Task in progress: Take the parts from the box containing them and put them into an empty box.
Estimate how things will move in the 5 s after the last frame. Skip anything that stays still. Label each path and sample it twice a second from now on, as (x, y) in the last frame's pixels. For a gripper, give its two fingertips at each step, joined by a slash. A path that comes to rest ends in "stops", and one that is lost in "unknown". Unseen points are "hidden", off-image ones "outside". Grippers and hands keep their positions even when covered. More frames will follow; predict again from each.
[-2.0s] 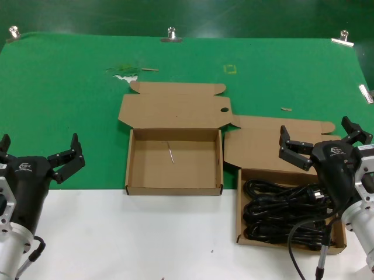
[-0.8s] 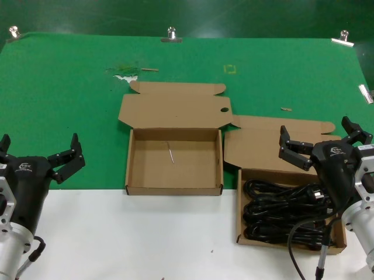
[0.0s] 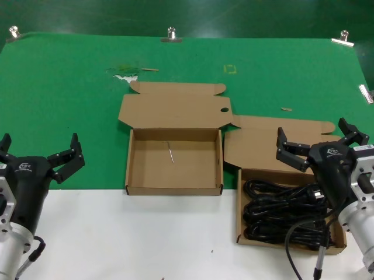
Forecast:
robot's left gripper: (15, 135)/(80, 136) (21, 133)/(76, 133) (32, 129)/(67, 130) (44, 127)/(57, 127) (48, 127)/(53, 127) stops
robot's right gripper: (283, 131)/(342, 122) (277, 134)/(334, 123) (268, 128)/(321, 106) (255, 131)/(298, 94) (257, 181)/(272, 124) (298, 238)/(280, 178) (308, 239)/(286, 187) (293, 220)/(277, 170) (284, 221)/(271, 171) (279, 217)/(267, 173) (273, 212)/(264, 178)

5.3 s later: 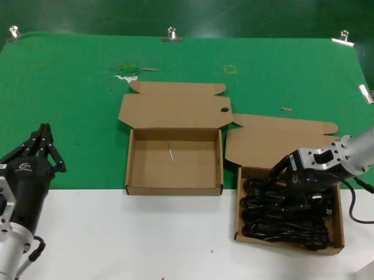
bundled black power cord: (283, 201) (282, 196) (281, 191) (254, 175) (221, 155) (196, 147) (183, 144) (176, 150) (180, 153) (182, 153) (180, 160)
robot's right gripper: (270, 209)/(265, 187) (270, 206)/(267, 197) (266, 194)/(264, 185) (246, 168)/(245, 159) (210, 157)/(209, 148) (183, 147)/(182, 137) (170, 146)/(169, 136) (164, 155)/(163, 145) (167, 159)/(166, 150) stops

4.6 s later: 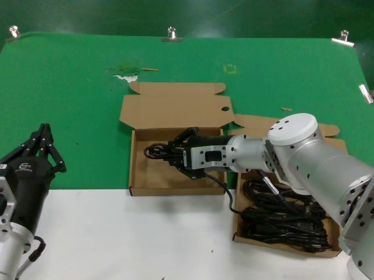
bundled black power cord: (182, 153) (179, 162) (178, 168) stops
robot's left gripper: (48, 127)/(53, 127) (48, 127)/(53, 127) (48, 127)/(54, 127) (42, 127)/(59, 128) (32, 129)/(67, 130) (19, 134)/(77, 134) (15, 135)/(80, 136) stops
robot's right gripper: (169, 159)/(169, 150) (167, 159)/(166, 147) (169, 165)/(167, 140) (154, 188)/(158, 146) (141, 194)/(162, 148) (156, 179)/(192, 141) (200, 156)/(247, 131) (268, 135)/(324, 123) (286, 130)/(345, 122) stops

